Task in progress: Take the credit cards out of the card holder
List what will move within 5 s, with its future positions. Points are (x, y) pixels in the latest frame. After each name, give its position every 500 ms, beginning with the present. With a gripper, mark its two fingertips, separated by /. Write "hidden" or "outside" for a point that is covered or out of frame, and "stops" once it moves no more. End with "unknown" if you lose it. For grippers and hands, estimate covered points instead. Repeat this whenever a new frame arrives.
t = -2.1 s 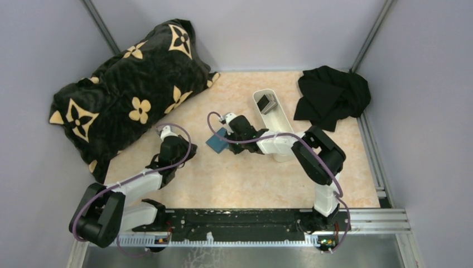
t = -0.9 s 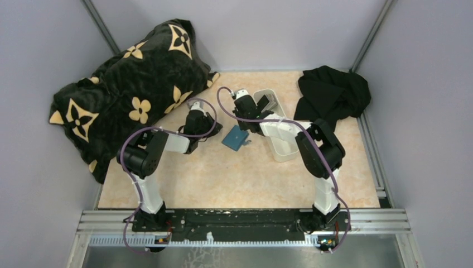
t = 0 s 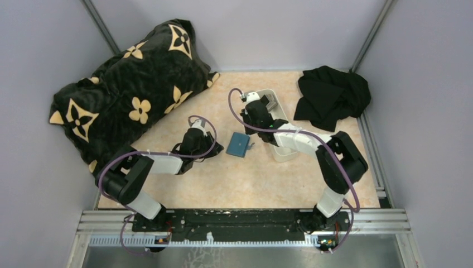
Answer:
blue card holder: (238, 144) (238, 145) (239, 147) (240, 147) (240, 147) (239, 147) (239, 147) (237, 147) (237, 147) (232, 150) (229, 148)
robot's left gripper: (220, 148)/(223, 147) (227, 139)/(230, 139) (229, 146)/(232, 145) (230, 148)/(234, 148) (224, 148)/(229, 148) (224, 149)/(229, 149) (225, 150)/(230, 149) (225, 149)/(230, 149) (223, 151)/(229, 150) (206, 138)/(216, 137) (205, 142)/(215, 141)
robot's right gripper: (245, 125)/(246, 125) (241, 144)/(242, 144) (250, 150)/(251, 150) (246, 150)/(250, 149) (250, 146)/(253, 146) (250, 148)/(253, 147) (248, 148)/(250, 148) (244, 147)/(246, 146) (236, 145)/(239, 144) (225, 151)/(227, 150) (218, 141)/(220, 140)

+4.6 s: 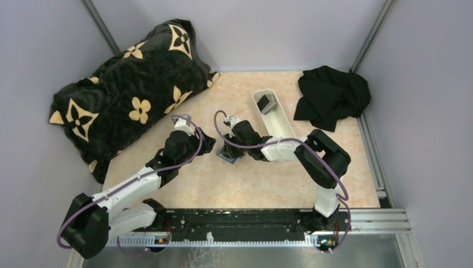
blue card holder: (231, 151) (227, 145) (224, 137) (225, 133) (227, 135) (230, 134) (234, 138) (238, 145) stops
robot's left gripper: (205, 141)/(215, 139) (205, 142)/(215, 141) (208, 146)/(217, 145) (217, 135)/(225, 135) (226, 140)/(232, 140) (224, 152)/(230, 151) (217, 143)/(223, 140) (219, 138)/(224, 135) (227, 139)/(234, 138) (228, 143)/(234, 142) (226, 144)/(233, 142)
robot's right gripper: (223, 153)/(225, 152) (215, 139)/(218, 137) (220, 134)/(222, 133) (220, 132)/(222, 132) (221, 135)/(223, 135) (222, 134)/(224, 134) (233, 136)/(236, 136) (237, 143)/(240, 143) stops

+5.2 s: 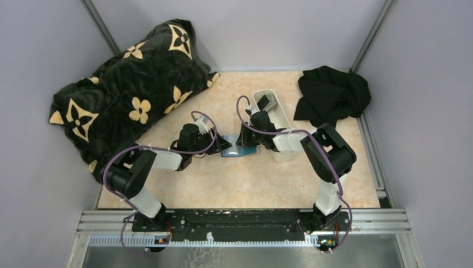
robot's left gripper: (225, 146)/(232, 145) (226, 147)/(233, 146) (230, 145)/(236, 144) (231, 144)/(236, 143) (230, 144)/(235, 143) (226, 146)/(232, 144) (223, 143)/(229, 142) (221, 147)/(227, 145) (224, 147)/(230, 146) (238, 146)/(244, 145) (238, 146)/(244, 146)
robot's right gripper: (237, 144)/(240, 144) (237, 144)/(240, 144) (237, 144)/(240, 144) (241, 144)/(245, 144) (251, 147)/(256, 147) (249, 148)/(252, 148) (248, 147)/(251, 147) (248, 147)/(251, 147) (246, 147)/(249, 147) (245, 147)/(247, 147) (250, 147)/(253, 147)

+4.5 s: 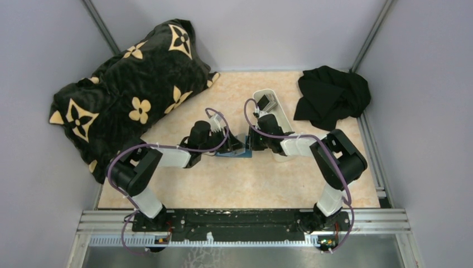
robot's left gripper: (238, 146)/(244, 145) (238, 146)/(244, 146) (236, 149)/(243, 148) (232, 147)/(238, 146) (233, 148)/(239, 146) (237, 145)/(241, 144) (231, 142)/(237, 142) (218, 146)/(226, 145) stops

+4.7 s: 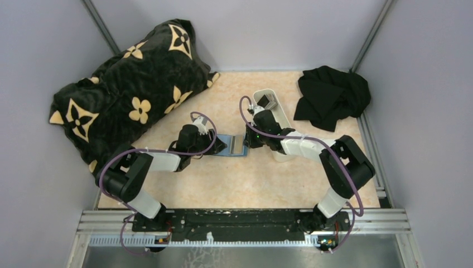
blue card holder: (229, 145) (229, 145) (228, 145) (227, 144) (226, 144) (225, 144) (225, 144) (225, 144) (225, 144) (223, 144) (219, 145)
robot's right gripper: (244, 143)/(244, 143) (243, 147)/(244, 147) (243, 148)/(244, 148) (238, 142)/(238, 142) (237, 143)/(238, 142) (236, 136)/(237, 136) (236, 142)/(238, 141) (233, 144)/(239, 142) (229, 144)/(237, 143) (227, 142)/(234, 141) (223, 142)/(231, 141)

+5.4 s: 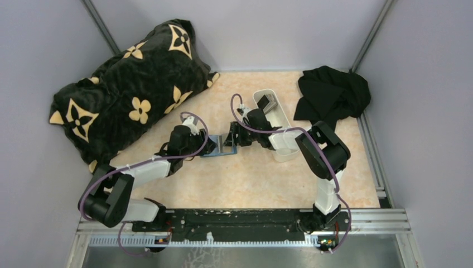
robot's left gripper: (208, 145)/(216, 144) (200, 150)/(208, 149) stops

